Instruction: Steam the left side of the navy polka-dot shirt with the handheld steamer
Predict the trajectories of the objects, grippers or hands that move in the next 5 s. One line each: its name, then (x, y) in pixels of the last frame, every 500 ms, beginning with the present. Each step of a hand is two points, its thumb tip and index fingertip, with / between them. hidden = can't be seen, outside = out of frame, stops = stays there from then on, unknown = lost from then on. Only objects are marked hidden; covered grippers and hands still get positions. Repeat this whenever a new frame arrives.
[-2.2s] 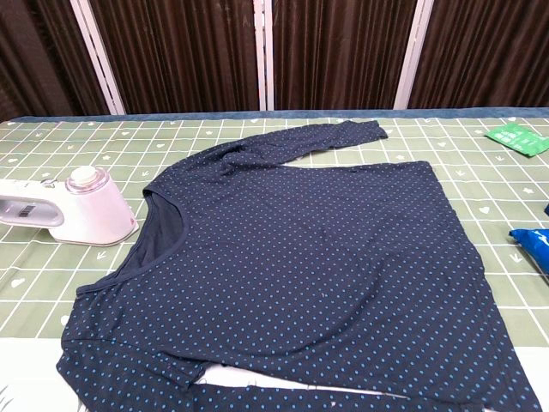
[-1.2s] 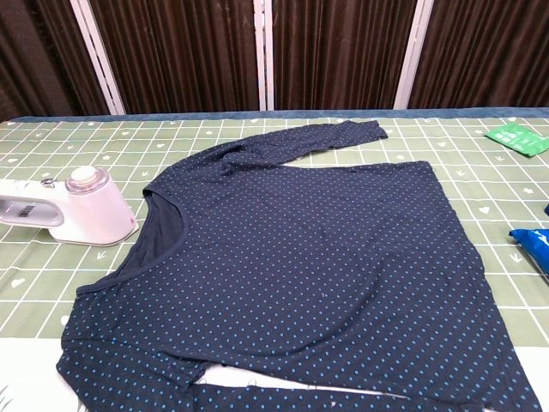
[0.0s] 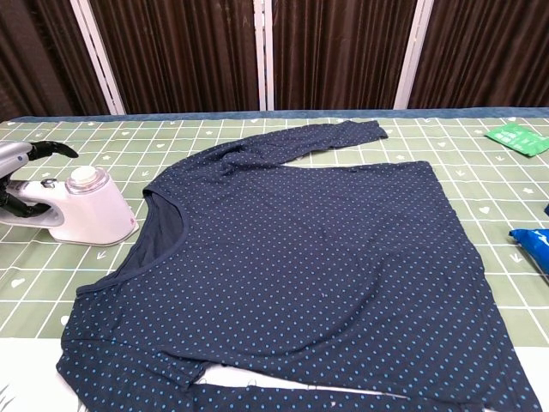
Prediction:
white handheld steamer: (74, 209) (72, 207) (84, 193) (148, 187) (218, 215) (233, 245) (249, 278) (253, 306) (210, 276) (198, 280) (212, 312)
five-fingered robot hand: (50, 207)/(78, 156) (49, 206)/(72, 176) (62, 194)/(76, 166) (125, 188)/(140, 152) (195, 211)/(212, 181) (211, 238)/(229, 213) (221, 265)/(243, 239) (221, 288)/(245, 263) (183, 263)/(206, 238) (168, 266)/(194, 241) (176, 294)/(205, 269)

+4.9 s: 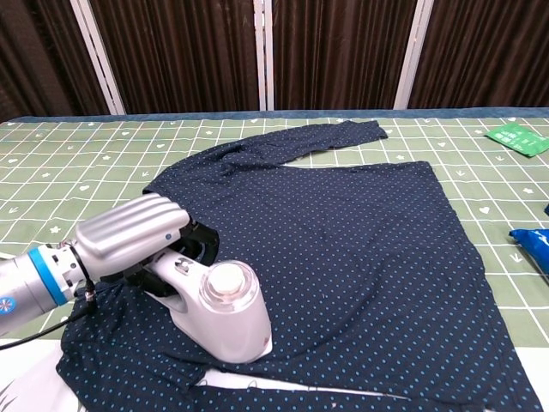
white handheld steamer: (213, 309) (203, 314) (167, 290) (161, 299) (174, 328) (161, 322) (132, 306) (141, 335) (148, 313) (115, 252) (71, 211)
five-fingered robot hand: (177, 291)/(206, 267) (166, 296)/(195, 270) (133, 275)/(162, 250) (128, 284)/(157, 257) (135, 308)/(170, 280) (121, 304)/(156, 275) (94, 290)/(129, 261) (100, 314)/(139, 284) (106, 295)/(144, 262) (81, 244)/(109, 213) (45, 208)/(64, 175)

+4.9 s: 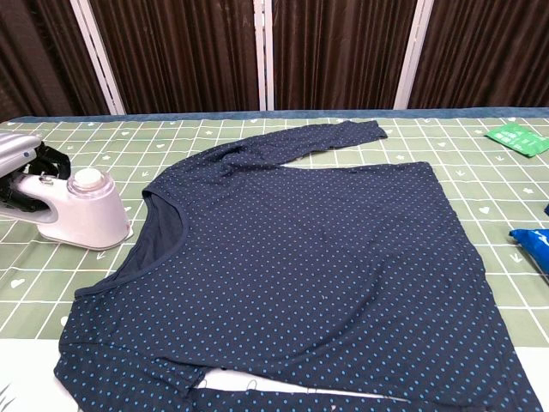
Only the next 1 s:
five-fingered robot hand: (48, 207)/(63, 184) (33, 214)/(67, 143) outside

